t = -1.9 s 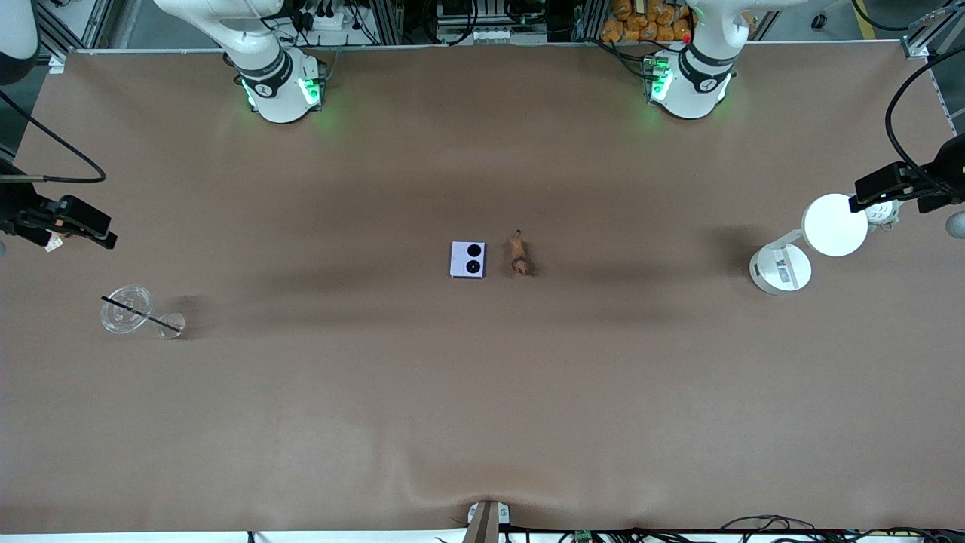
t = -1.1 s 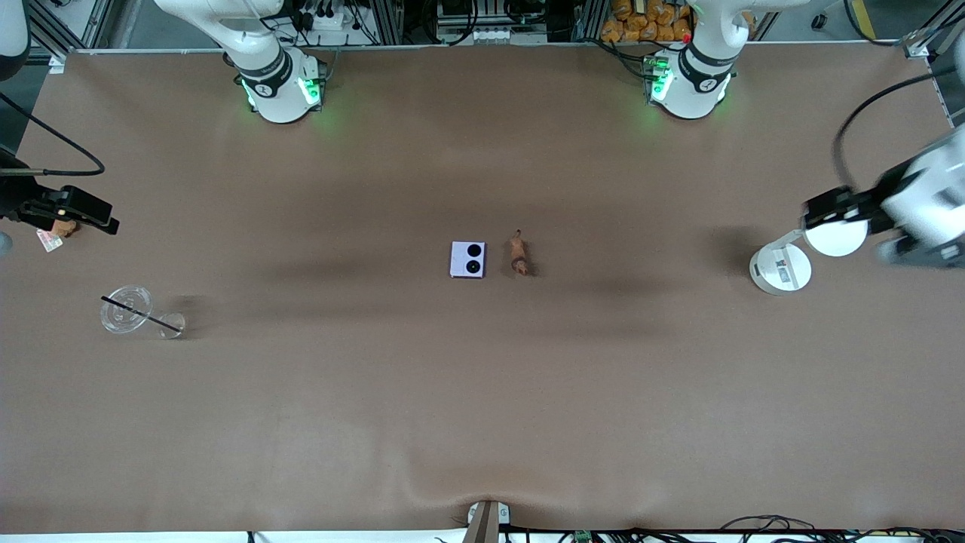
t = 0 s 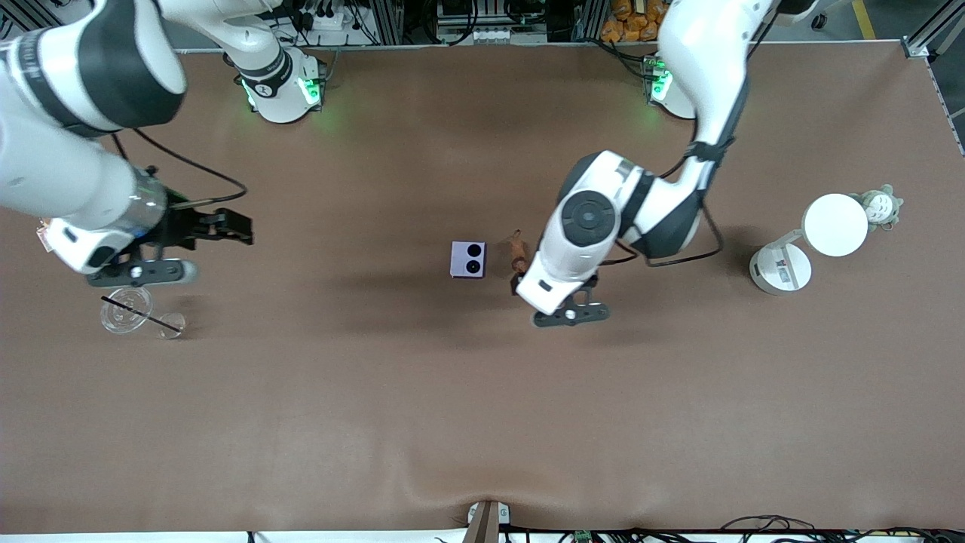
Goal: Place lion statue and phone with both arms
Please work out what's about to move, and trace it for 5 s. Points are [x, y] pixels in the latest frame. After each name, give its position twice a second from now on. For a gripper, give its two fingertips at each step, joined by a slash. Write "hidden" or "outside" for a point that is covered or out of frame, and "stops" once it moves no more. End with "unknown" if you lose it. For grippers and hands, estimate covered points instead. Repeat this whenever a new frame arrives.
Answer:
brown lion statue: [519, 255] hidden hidden hidden hidden hidden hidden [725, 272] stops
robot's left gripper: [527, 296]/[571, 291] [506, 291]/[547, 285] [507, 272]/[535, 268] [533, 278]/[549, 276] [627, 291]/[645, 290] [719, 286]/[736, 287] [722, 273]/[738, 275] [716, 284]/[732, 286] [725, 289]/[757, 293] [734, 297]/[781, 305] [779, 309]/[836, 316]
robot's right gripper: [198, 243]/[251, 238] [250, 235]/[303, 230] [303, 232]/[353, 228] [354, 233]/[401, 229] [412, 252]/[456, 253] [439, 272]/[479, 273] [448, 267]/[487, 268] stops

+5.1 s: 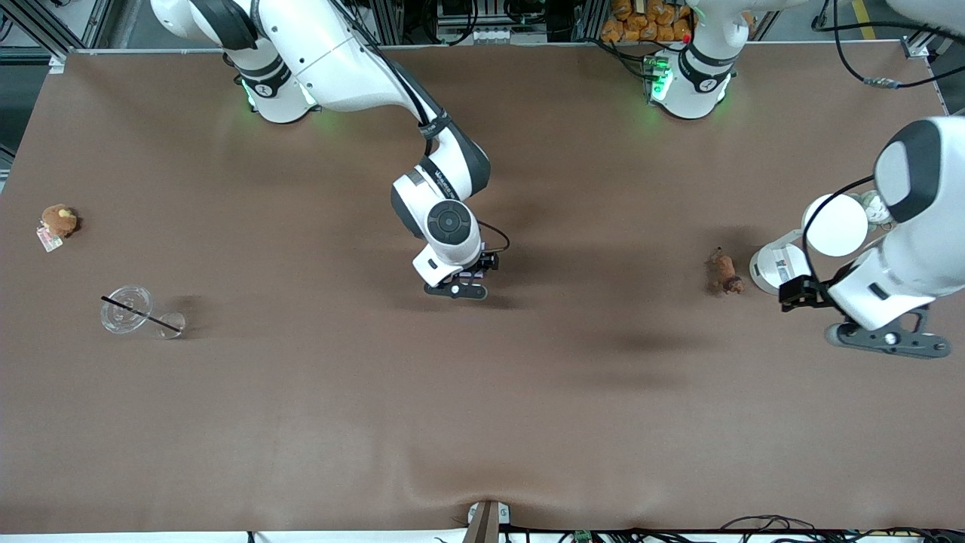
lavender flip phone: [467, 259] [467, 259] [462, 265] [451, 274] [391, 298] [268, 330] [221, 342] stops
robot's left gripper: [787, 309]/[846, 316] [815, 272]/[878, 280] [824, 219]/[890, 224] [834, 198]/[901, 202] [833, 177]/[899, 180] [861, 176]/[925, 178] [861, 169]/[927, 172] [857, 169]/[922, 173] stops
robot's right gripper: [445, 264]/[483, 267] [442, 262]/[479, 265] [443, 260]/[480, 263] [451, 259]/[482, 261] [375, 294]/[409, 303] [222, 338]/[256, 344] [208, 339]/[242, 342] [208, 344]/[241, 346] [185, 343]/[226, 346] [95, 287]/[145, 288] [53, 207]/[109, 203]

